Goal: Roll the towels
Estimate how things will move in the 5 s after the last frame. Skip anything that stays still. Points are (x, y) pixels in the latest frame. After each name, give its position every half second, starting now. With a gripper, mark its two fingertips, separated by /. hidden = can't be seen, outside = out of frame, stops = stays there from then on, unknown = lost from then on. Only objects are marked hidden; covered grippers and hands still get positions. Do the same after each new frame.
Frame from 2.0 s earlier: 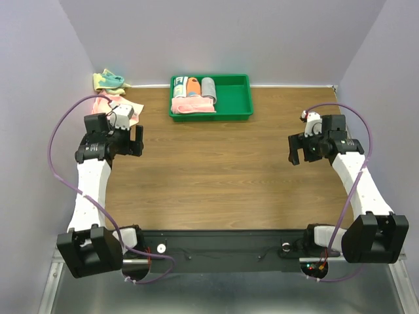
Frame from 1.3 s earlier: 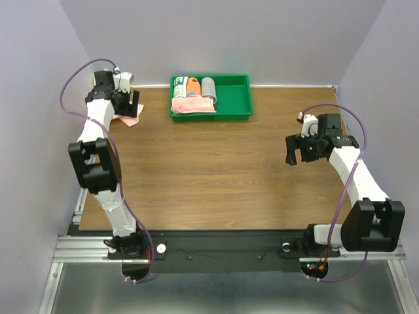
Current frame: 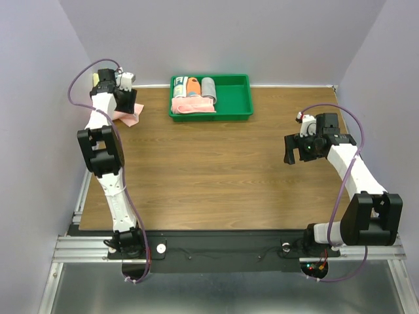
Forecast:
pink towel: (117, 109) (116, 110) (123, 122) (189, 161) (205, 164) stops
robot's left gripper: (122, 110)/(134, 112) (124, 116)/(135, 118) (140, 140)/(140, 140) (214, 161)/(214, 161) (212, 141)/(221, 154) (152, 146)/(161, 153) (134, 164)/(144, 172) (142, 165)/(150, 172) (190, 164)/(195, 173) stops
robot's right gripper: (285, 160)/(304, 156) (284, 162)/(303, 158) (284, 161)/(303, 156) (284, 155)/(302, 150) (284, 156)/(297, 152) (261, 166)/(268, 161) (250, 174)/(255, 171) (256, 176)/(256, 176) stops

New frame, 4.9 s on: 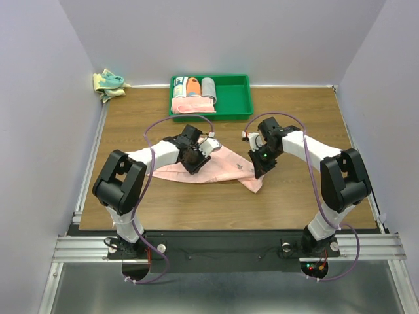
pink towel: (205, 164) (205, 164) (198, 161) (196, 159) (202, 161) (205, 163) (205, 165) (210, 158) (216, 153) (215, 171) (208, 179)
robot's left gripper: (194, 166)/(197, 171) (191, 162)/(191, 162) (159, 127)/(159, 127) (131, 125)/(142, 133) (144, 172)/(146, 182) (151, 169)/(152, 177) (152, 173)/(152, 173) (151, 163)/(151, 163) (142, 136)/(142, 136) (137, 157)/(137, 157) (145, 148)/(148, 151)
robot's right gripper: (256, 177)/(256, 177) (256, 177)/(256, 177) (258, 176)/(258, 176) (263, 173)/(263, 173) (264, 174)/(264, 174) (258, 193)/(260, 189) (258, 196)/(262, 189) (264, 176)/(264, 176) (282, 143)/(282, 143) (292, 160)/(292, 160) (267, 164)/(279, 148)

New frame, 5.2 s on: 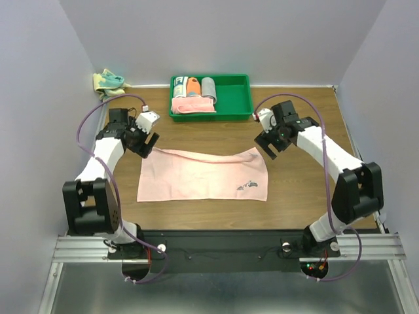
pink towel: (204, 177) (204, 177) (204, 177) (208, 179) (209, 179) (210, 179) (213, 180) (213, 180) (213, 180) (214, 178) (215, 176)
robot's left gripper: (136, 140)/(151, 151) (145, 172)/(148, 175) (144, 192)/(146, 194) (142, 186)/(145, 190) (144, 186)/(146, 190) (144, 193)/(145, 196) (143, 171)/(147, 179) (153, 153)/(159, 160) (157, 154)/(163, 160) (156, 162)/(161, 167) (155, 165)/(160, 170)
robot's right gripper: (269, 154)/(284, 140) (259, 189)/(263, 182) (266, 195)/(268, 191) (274, 197)/(277, 192) (270, 202)/(272, 198) (277, 205)/(278, 202) (265, 195)/(270, 182) (268, 147)/(273, 143) (263, 151)/(269, 147) (267, 152)/(271, 149) (274, 147)/(278, 144)

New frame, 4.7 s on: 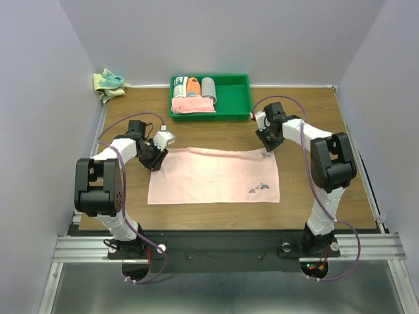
pink towel: (214, 177) (215, 176) (215, 175) (215, 175) (215, 174) (214, 171) (214, 168) (214, 169) (214, 176) (213, 178) (213, 180)
robot's left gripper: (155, 163)/(160, 169) (156, 161)/(162, 166) (158, 142)/(163, 146) (157, 144)/(164, 148) (158, 145)/(163, 148) (160, 145)/(160, 145) (158, 140)/(158, 140) (153, 140)/(153, 140) (152, 171)/(152, 171) (151, 176)/(151, 176) (149, 177)/(149, 177)
robot's right gripper: (270, 149)/(273, 147) (272, 149)/(278, 145) (270, 144)/(278, 139) (271, 149)/(277, 146) (272, 148)/(274, 147) (272, 147)/(272, 147) (272, 136)/(272, 136) (277, 140)/(277, 140) (278, 167)/(278, 167) (277, 173)/(277, 173) (278, 179)/(278, 179)

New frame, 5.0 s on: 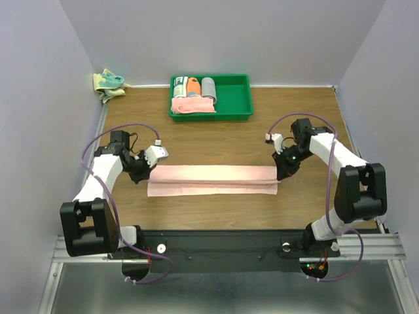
robot's left gripper: (149, 177)/(149, 177) (149, 191)/(149, 191) (148, 187)/(148, 187) (147, 144)/(147, 144) (148, 156)/(148, 156) (148, 179)/(148, 179) (149, 184)/(149, 184) (147, 178)/(147, 178) (147, 193)/(147, 193) (145, 189)/(148, 194) (148, 175)/(150, 178)
robot's right gripper: (278, 179)/(278, 179) (275, 186)/(275, 186) (274, 182)/(274, 182) (273, 142)/(273, 142) (275, 155)/(275, 155) (276, 171)/(276, 171) (274, 184)/(274, 184) (276, 177)/(276, 177) (275, 187)/(275, 187) (272, 188)/(277, 182) (265, 178)/(267, 176)

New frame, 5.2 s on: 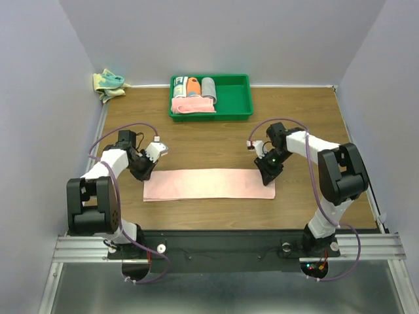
pink towel: (209, 184) (210, 176) (213, 171) (217, 168) (218, 167) (218, 167) (215, 167) (213, 165) (206, 166) (203, 166) (202, 166)
robot's left gripper: (149, 178)/(149, 178) (159, 145)/(159, 145) (157, 157)/(157, 157) (155, 147)/(161, 150) (156, 148)/(162, 150) (156, 147)/(162, 150) (156, 147)/(162, 150) (156, 147)/(163, 150) (150, 144)/(167, 152) (146, 139)/(164, 145) (146, 140)/(164, 145)
robot's right gripper: (264, 185)/(266, 183) (261, 192)/(263, 191) (270, 174)/(272, 173) (277, 155)/(286, 152) (276, 168)/(283, 168) (275, 170)/(281, 170) (275, 169)/(275, 169) (271, 157)/(271, 157) (245, 157)/(245, 157) (230, 163)/(230, 163) (226, 165)/(226, 165)

